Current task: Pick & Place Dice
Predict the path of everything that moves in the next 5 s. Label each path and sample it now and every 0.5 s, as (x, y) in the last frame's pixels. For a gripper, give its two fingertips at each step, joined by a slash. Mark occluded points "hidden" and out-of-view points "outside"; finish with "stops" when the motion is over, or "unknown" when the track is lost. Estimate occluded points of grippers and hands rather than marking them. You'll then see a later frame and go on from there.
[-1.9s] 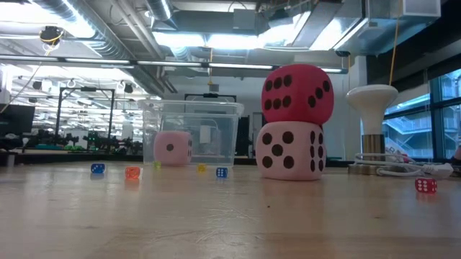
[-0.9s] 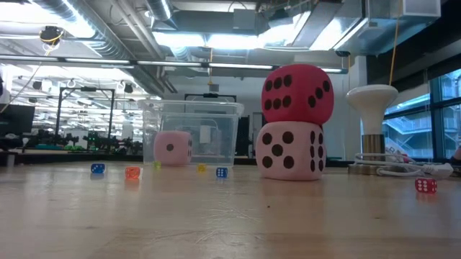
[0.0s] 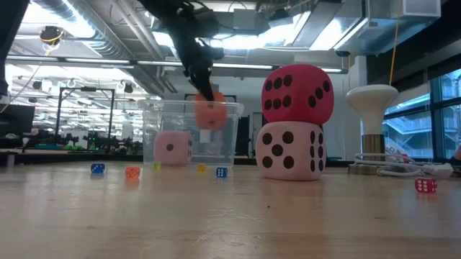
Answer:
large orange foam die: (211, 111) (207, 124) (204, 135) (201, 137) (198, 139) (196, 141) stops
large pink foam die: (173, 148) (171, 148) (169, 148) (164, 148) (159, 148) stops
robot's left gripper: (209, 99)/(210, 100) (208, 116)/(209, 116) (205, 123)/(205, 124) (206, 123)/(206, 124) (192, 125)/(191, 128) (207, 104)/(208, 106) (204, 29)/(205, 17) (135, 16)/(137, 4) (98, 93)/(90, 89) (95, 133)/(89, 131) (97, 152)/(81, 156)

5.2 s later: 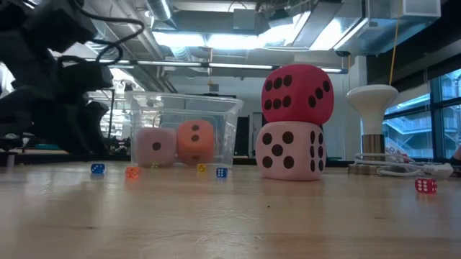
small blue die: (98, 168) (98, 168) (100, 169) (117, 145) (158, 81) (158, 98) (158, 112) (156, 114) hidden hidden hidden
robot's left gripper: (104, 154)/(89, 157) (106, 170)/(89, 172) (97, 176)/(92, 177) (128, 146)/(127, 145) (205, 27)/(205, 26) (169, 85)/(169, 85) (158, 115)/(158, 115) (157, 116)/(157, 116) (159, 116)/(156, 115) (159, 114)/(161, 110) (172, 106)/(183, 98)

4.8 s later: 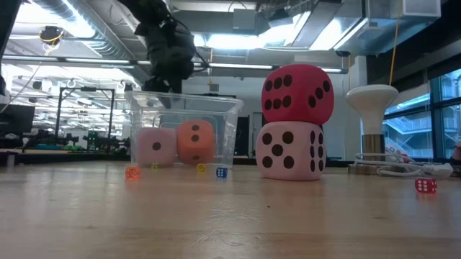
small orange die: (133, 173) (133, 173) (133, 173) (133, 173) (133, 173) (133, 173) (133, 173) (133, 173) (133, 173) (133, 173) (139, 164)
robot's left gripper: (170, 107)/(179, 98) (175, 106)/(186, 97) (177, 93)/(182, 82) (174, 41)/(160, 33) (171, 81)/(147, 69) (168, 85)/(153, 73) (152, 123)/(129, 119) (145, 150)/(109, 152) (144, 170)/(107, 174) (133, 171)/(120, 172) (121, 189)/(117, 189)
robot's right gripper: outside (258, 11)/(261, 13) (252, 5)/(252, 5) outside outside outside outside outside outside outside outside

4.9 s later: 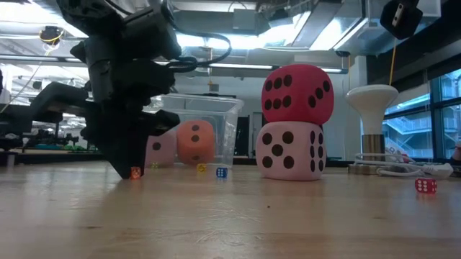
small orange die: (134, 173) (161, 129) (178, 38) (180, 32) (172, 76) (158, 103) (149, 115) hidden hidden hidden hidden
robot's left gripper: (123, 189)/(114, 190) (159, 129)/(158, 128) (188, 9)/(189, 9) (187, 31)/(188, 30) (169, 76)/(169, 76) (156, 110)/(156, 110) (150, 115)/(150, 115) (154, 115)/(152, 115) (153, 112)/(151, 114) (202, 28)/(204, 15) (195, 8)/outside
robot's right gripper: outside outside outside outside outside outside outside outside outside outside (402, 23)/(402, 23)

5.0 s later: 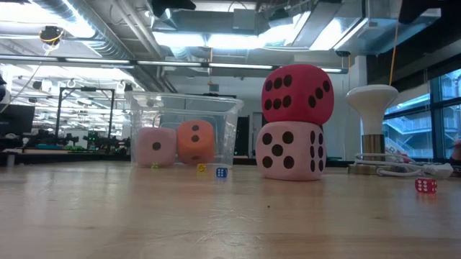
small red die: (426, 186) (426, 186) (426, 186) (426, 186) (426, 186) (426, 186) (426, 186) (424, 186) (421, 186) (427, 179) (408, 72)
robot's right gripper: (402, 23)/(402, 23) (455, 23)/(455, 23) outside (414, 132)/(450, 134) (399, 168)/(433, 165) (402, 182)/(425, 178) (404, 190)/(423, 184) (407, 203)/(423, 198) (414, 202)/(419, 201) (418, 193)/(424, 192) (359, 80)/(366, 85)

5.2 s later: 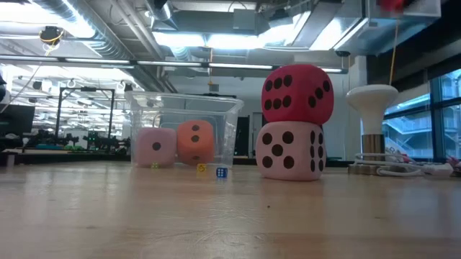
robot's right gripper: outside/(379, 7) outside outside outside outside outside outside outside outside outside outside

